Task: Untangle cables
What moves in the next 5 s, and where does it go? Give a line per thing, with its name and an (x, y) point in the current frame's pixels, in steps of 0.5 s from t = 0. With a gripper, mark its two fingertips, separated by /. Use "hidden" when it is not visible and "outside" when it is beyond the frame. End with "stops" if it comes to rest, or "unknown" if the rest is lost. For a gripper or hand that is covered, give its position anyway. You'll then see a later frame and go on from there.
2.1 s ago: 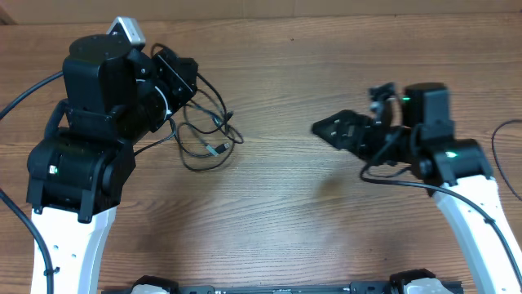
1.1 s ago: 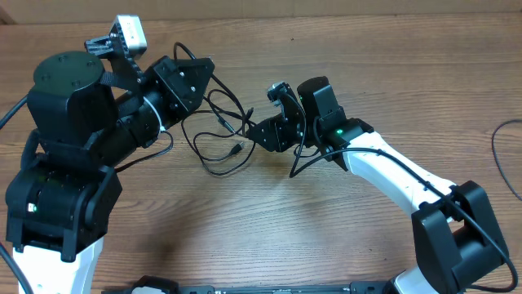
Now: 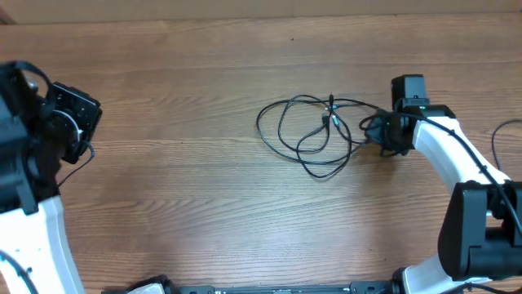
long black cable: (316, 132) (284, 122) (283, 122) (294, 117) (322, 115) (332, 128) (329, 147) (328, 155) (328, 155) (338, 137) (395, 105)
short black USB cable: (321, 137) (285, 126) (279, 127) (282, 128) (288, 140) (276, 155) (252, 169) (243, 175) (243, 175) (243, 173) (245, 167)
robot's left gripper: (94, 109)/(97, 102) (185, 105)/(192, 100) (248, 117)/(264, 113) (272, 137)/(289, 134) (265, 164)/(284, 163) (204, 167)/(204, 167) (193, 159)/(193, 159) (203, 160)/(209, 158) (205, 159)/(211, 156) (210, 157)/(210, 157) (211, 155)/(211, 155)
robot's right gripper: (374, 136)/(374, 136) (311, 139)/(311, 139) (300, 156)/(300, 156) (309, 72)/(309, 72) (413, 6)/(413, 6) (510, 49)/(510, 49) (444, 47)/(480, 79) (364, 114)/(398, 141) (345, 169)/(363, 196) (365, 145)/(365, 145) (500, 54)/(500, 54)

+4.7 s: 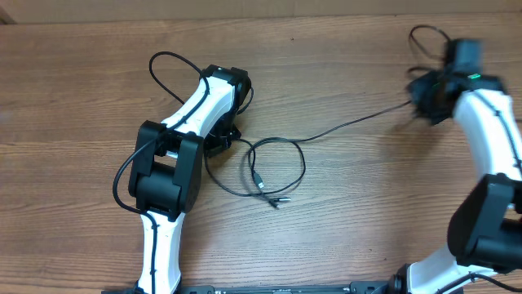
long black cable: (347, 125) (426, 91) (454, 69) (454, 75) (454, 81) (454, 85) (457, 83) (452, 78) (448, 72) (445, 69) (445, 69)
short black USB cable: (243, 171) (246, 164) (247, 161) (247, 160) (247, 160) (246, 158) (243, 152) stops
robot's left gripper: (210, 156)/(211, 156) (202, 157)/(202, 157) (193, 154)/(202, 151) (198, 155)/(205, 152) (188, 159)/(218, 146) (195, 145)/(225, 129) (202, 132)/(231, 114) stops
robot's right gripper: (416, 100)/(416, 100) outside outside outside (469, 83)/(495, 95) (470, 121)/(485, 153) (468, 129)/(473, 158) (465, 107)/(465, 107) (459, 89)/(480, 108) (364, 71)/(364, 71) (366, 78)/(366, 78)

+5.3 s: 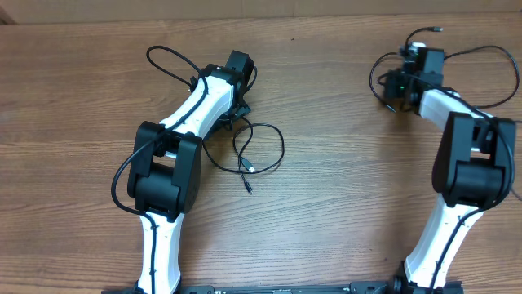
short black USB cable: (243, 152) (243, 152) (243, 151) (243, 146) (242, 143) (242, 143) (240, 142) (288, 137) (406, 152) (423, 159) (424, 162)
robot's left gripper: (202, 132)/(231, 114) (202, 132)/(231, 114) (210, 127)/(237, 108) (190, 121)/(227, 103) (109, 180)/(157, 148) (83, 226)/(132, 192) stops
robot's right gripper: (396, 78)/(396, 78) (451, 47)/(453, 47) (436, 46)/(445, 50) (365, 112)/(401, 131) (247, 141)/(280, 139) (232, 148)/(259, 142) (238, 153)/(241, 151) (286, 141)/(287, 141) (411, 158)/(411, 158) (417, 165)/(422, 169) (423, 116)/(458, 144)

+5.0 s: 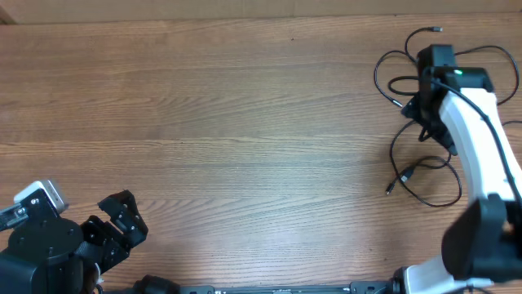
robot's right gripper: (421, 119)/(456, 146) (438, 130)/(482, 166) (450, 153)/(492, 190) (415, 147)/(460, 170) (394, 162)/(436, 165) (380, 159)/(418, 158) (379, 161)/(416, 162) (385, 160)/(422, 165) (385, 160)/(422, 165) (383, 162)/(426, 163) (381, 164)/(427, 162)

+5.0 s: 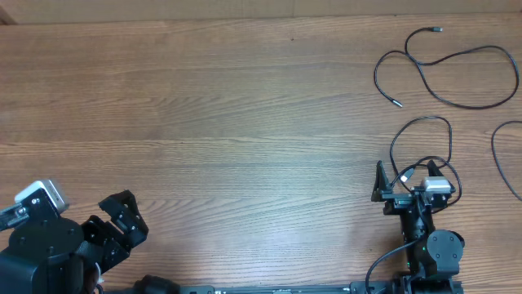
robot's left gripper: (85, 227)/(133, 193) (85, 227)/(133, 193) (72, 241)/(116, 202) (89, 292)/(120, 263) (112, 207)/(152, 194) (131, 172)/(174, 168) (136, 172)/(180, 172) (130, 174)/(175, 171) stops

